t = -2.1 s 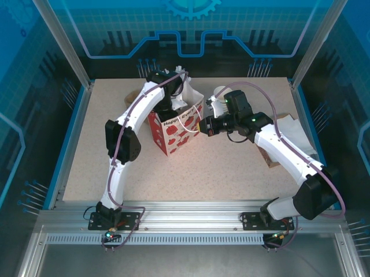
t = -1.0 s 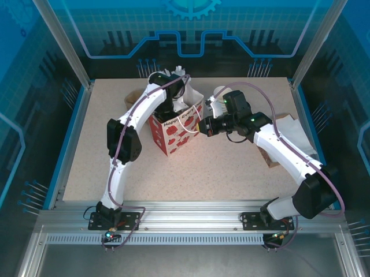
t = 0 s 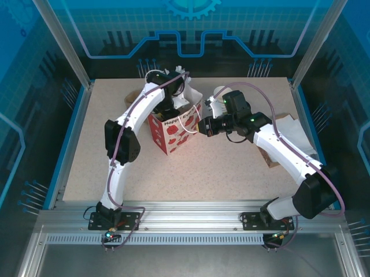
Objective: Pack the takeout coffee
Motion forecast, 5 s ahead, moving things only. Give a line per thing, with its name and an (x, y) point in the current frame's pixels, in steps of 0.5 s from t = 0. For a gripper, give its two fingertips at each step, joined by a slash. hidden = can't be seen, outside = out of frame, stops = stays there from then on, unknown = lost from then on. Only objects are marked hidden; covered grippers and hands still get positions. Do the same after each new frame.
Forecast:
red and white paper gift bag: (175, 117) (172, 120) (171, 120) (168, 121) (168, 125) stops
coffee cup with black lid: (172, 124) (170, 127) (169, 127) (166, 128) (166, 134) stops
robot's left gripper: (165, 119)/(177, 129) (165, 115)/(178, 127) (165, 115)/(179, 127) (163, 108)/(177, 121) (164, 101)/(179, 114) (160, 92)/(178, 100) (146, 110)/(163, 112) (120, 90)/(136, 86) (138, 76)/(146, 72) (153, 72)/(158, 70) (157, 75)/(159, 74)
robot's right gripper: (197, 127)/(198, 127) (197, 128)/(198, 127) (197, 128)/(198, 128) (197, 128)/(197, 128) (196, 127)/(197, 127) (190, 121)/(202, 118) (206, 102)/(223, 99) (208, 98)/(224, 96) (206, 91)/(221, 89) (207, 93)/(222, 91) (205, 95)/(220, 93)

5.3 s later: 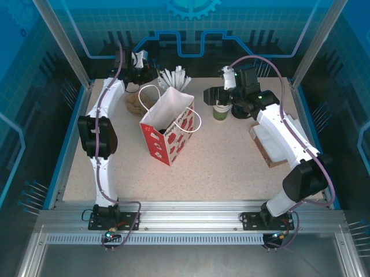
white paper-wrapped straw: (165, 84) (164, 83) (157, 69) (152, 61) (163, 86) (175, 104) (179, 113) hidden hidden hidden hidden
robot's left gripper: (158, 75)/(158, 75) (158, 73)/(158, 73) (152, 61)/(152, 61) (134, 40)/(135, 40) (149, 75)/(149, 75) (171, 91)/(171, 91) (173, 95)/(181, 96) (156, 89)/(168, 92) (142, 106)/(155, 106) (142, 110)/(155, 109) (145, 110)/(157, 110)
robot's right gripper: (205, 95)/(219, 93) (205, 95)/(219, 94) (205, 95)/(219, 94) (207, 94)/(221, 92) (211, 96)/(229, 91) (216, 101)/(237, 96) (231, 109)/(252, 108) (260, 115)/(280, 121) (266, 134)/(284, 142) (264, 138)/(278, 143) (266, 135)/(270, 137)

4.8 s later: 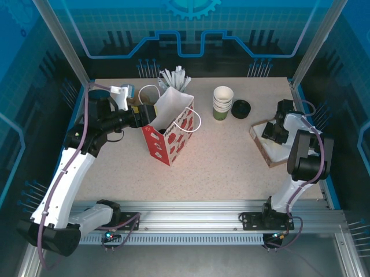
white paper napkin: (284, 140) (284, 140) (284, 140) (284, 140) (284, 140) (283, 139) (284, 131) (281, 128) (277, 136) (278, 142) (279, 143)
robot's left gripper: (144, 110)/(156, 109) (147, 111)/(158, 111) (150, 112)/(161, 112) (153, 113)/(164, 113) (154, 113)/(165, 113) (155, 114)/(165, 114) (155, 114)/(165, 114) (156, 111)/(166, 113) stops
robot's right gripper: (266, 137)/(273, 141) (268, 131)/(269, 132) (287, 133)/(298, 139) (284, 139)/(301, 147) (279, 138)/(289, 143) (279, 135)/(280, 136) (285, 126)/(286, 127) (284, 121)/(284, 121) (272, 135)/(281, 140) (253, 138)/(267, 138) (258, 145)/(264, 144)

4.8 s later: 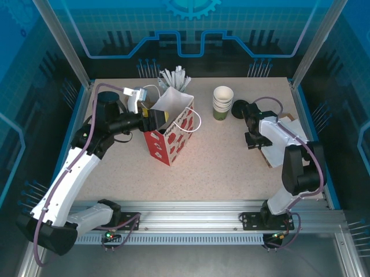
white paper napkin: (279, 143) (279, 143) (267, 123) (250, 106) (231, 94) (232, 91) (224, 93) (197, 97) (171, 101) (163, 94) (166, 90)
robot's left gripper: (158, 113)/(168, 115) (158, 113)/(168, 115) (159, 113)/(169, 115) (180, 110)/(190, 116) (202, 101)/(215, 115) (216, 99)/(220, 104) (215, 91)/(216, 91) (179, 79)/(179, 79) (157, 93)/(157, 93) (160, 89)/(160, 90) (165, 82)/(165, 82)
robot's right gripper: (255, 146)/(265, 144) (261, 145)/(263, 145) (267, 129)/(267, 129) (251, 93)/(251, 93) (229, 86)/(229, 86) (227, 86)/(227, 86) (231, 81)/(241, 84) (233, 90)/(246, 85) (222, 93)/(234, 90) (220, 96)/(233, 94) (220, 98)/(232, 95)

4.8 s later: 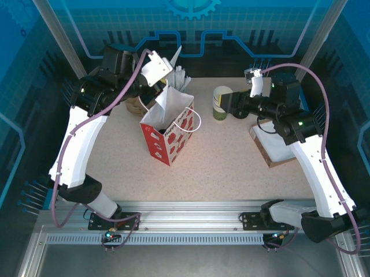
white paper napkin: (166, 87) (166, 94) (164, 101) (167, 102) (169, 106) (160, 107) (168, 110) (168, 116) stops
robot's left gripper: (164, 81)/(164, 81) (165, 87)/(165, 88) (159, 101)/(159, 101) (158, 103)/(158, 103) (157, 102)/(157, 102) (150, 104)/(150, 104) (162, 112)/(162, 112) (161, 110)/(168, 115) (134, 102)/(154, 109) (94, 119)/(118, 114) (90, 131)/(111, 122)
robot's right gripper: (220, 97)/(232, 95) (220, 98)/(232, 95) (219, 98)/(232, 96) (218, 98)/(230, 96) (217, 98)/(229, 96) (216, 98)/(228, 97) (216, 98)/(228, 97) (216, 98)/(228, 97) (207, 110)/(225, 103) (225, 108)/(249, 102) (248, 109)/(271, 110)

